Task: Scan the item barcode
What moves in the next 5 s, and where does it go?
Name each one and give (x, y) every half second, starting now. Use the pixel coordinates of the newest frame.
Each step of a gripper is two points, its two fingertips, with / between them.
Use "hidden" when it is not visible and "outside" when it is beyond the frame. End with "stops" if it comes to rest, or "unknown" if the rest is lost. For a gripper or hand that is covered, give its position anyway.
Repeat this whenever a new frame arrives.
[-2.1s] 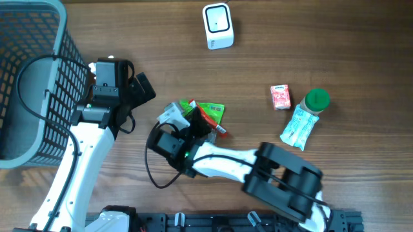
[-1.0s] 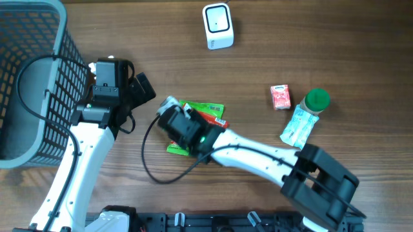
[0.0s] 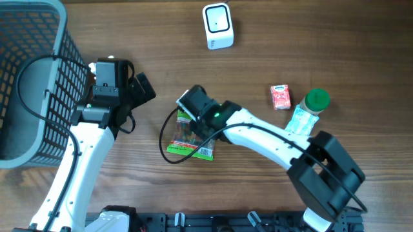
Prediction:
red stick sachet: hidden hidden hidden (194, 128) (198, 126) (198, 126) (215, 119) (239, 112) (237, 122) (236, 126) (236, 126)
robot's right gripper: (200, 123)/(206, 115) (203, 121)/(207, 115) (190, 117)/(192, 116) (192, 128)/(195, 127) (200, 106)/(206, 103) (187, 116)/(195, 111) (200, 108)/(200, 108) (242, 111)/(246, 117) (233, 113)/(240, 117) (209, 141)/(210, 141) (193, 138)/(195, 138)

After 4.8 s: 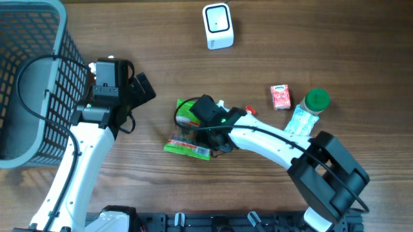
red stick sachet: (236, 126) (236, 126) (236, 126) (236, 126) (236, 126) (236, 126) (236, 121) (235, 112) stops
green snack bag: (193, 129) (190, 129) (183, 128) (182, 128) (176, 125) (172, 124) stops
robot's right gripper: (205, 142)/(205, 142) (203, 137)/(203, 137) (197, 141)/(197, 141) (212, 121)/(212, 122) (199, 122)/(200, 122) (234, 135)/(234, 135) (223, 135)/(224, 135) (224, 102)/(228, 101) (241, 116)/(255, 105) (242, 125)/(250, 118) (240, 123)/(248, 116)

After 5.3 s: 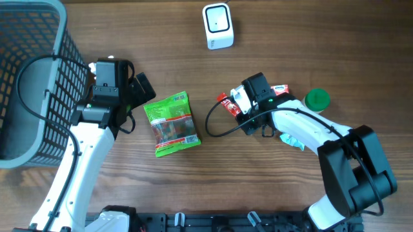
red stick sachet: (236, 111) (239, 111) (240, 56) (232, 23) (221, 25) (225, 24) (254, 38) (270, 72) (270, 114) (270, 122) (270, 122)
robot's right gripper: (241, 123)/(248, 118) (246, 123)/(247, 123) (246, 70)/(246, 70) (229, 41)/(230, 41) (217, 39)/(217, 39) (219, 43)/(219, 43) (268, 44)/(269, 44) (278, 115)/(279, 115) (266, 124)/(285, 122) (175, 105)/(188, 101) (160, 124)/(169, 122)

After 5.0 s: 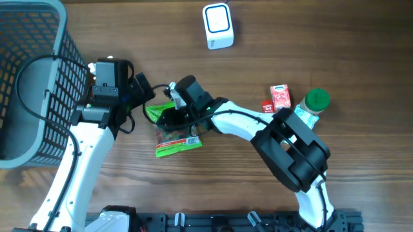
green snack bag: (174, 126) (197, 124) (199, 124) (208, 121) (217, 118) stops
robot's left gripper: (115, 99)/(145, 85) (115, 99)/(145, 85) (115, 99)/(145, 85) (115, 99)/(145, 85) (115, 99)/(145, 85) (115, 99)/(145, 85) (115, 99)/(145, 85) (115, 99)/(145, 85) (112, 96)/(142, 82) (183, 120)/(183, 120) (199, 122)/(199, 122)
robot's right gripper: (160, 124)/(169, 122) (185, 108)/(197, 108) (203, 105)/(219, 96) (234, 114)/(237, 112) (234, 110)/(251, 102) (232, 110)/(252, 101) (232, 111)/(253, 101) (232, 111)/(252, 100) (229, 108)/(249, 97) (228, 113)/(244, 102) (227, 119)/(239, 113)

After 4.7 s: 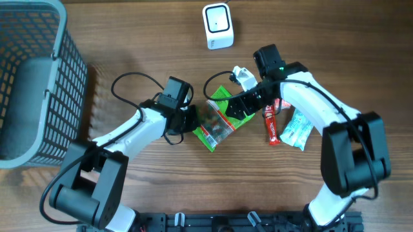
green snack bag: (218, 118) (221, 117) (225, 117) (224, 118) (220, 120) (214, 124) (208, 133) stops
robot's left gripper: (197, 123)/(197, 123) (200, 121)/(200, 121) (200, 121)/(200, 121) (201, 121)/(201, 121) (200, 118)/(200, 118) (198, 116)/(198, 116) (198, 132)/(198, 132) (187, 135)/(187, 134) (181, 148)/(181, 148) (185, 137)/(185, 137) (187, 134)/(187, 134)
robot's right gripper: (227, 114)/(243, 104) (227, 120)/(239, 115) (226, 100)/(240, 91) (222, 115)/(234, 110) (212, 117)/(221, 117) (211, 123)/(214, 123) (205, 128)/(212, 129) (205, 128)/(212, 129) (204, 128)/(212, 129) (205, 130)/(213, 132) (201, 133)/(209, 135)

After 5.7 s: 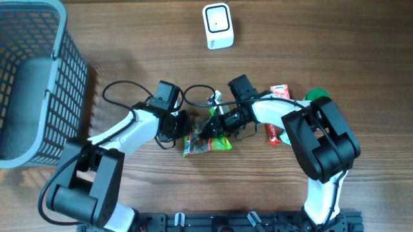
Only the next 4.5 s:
green snack bag: (205, 133) (218, 98) (231, 62) (244, 27) hidden (217, 13) (218, 14) hidden (269, 83) (262, 99)
robot's left gripper: (187, 131)/(187, 131) (152, 97)/(152, 97) (123, 102)/(153, 94) stops
robot's right gripper: (202, 137)/(202, 137) (215, 114)/(216, 114) (233, 74)/(234, 73) (236, 25)/(237, 24) (220, 2)/(221, 1) (215, 10)/(215, 9) (216, 9)/(216, 8) (256, 33)/(257, 32) (255, 104)/(266, 100) (251, 80)/(277, 70)

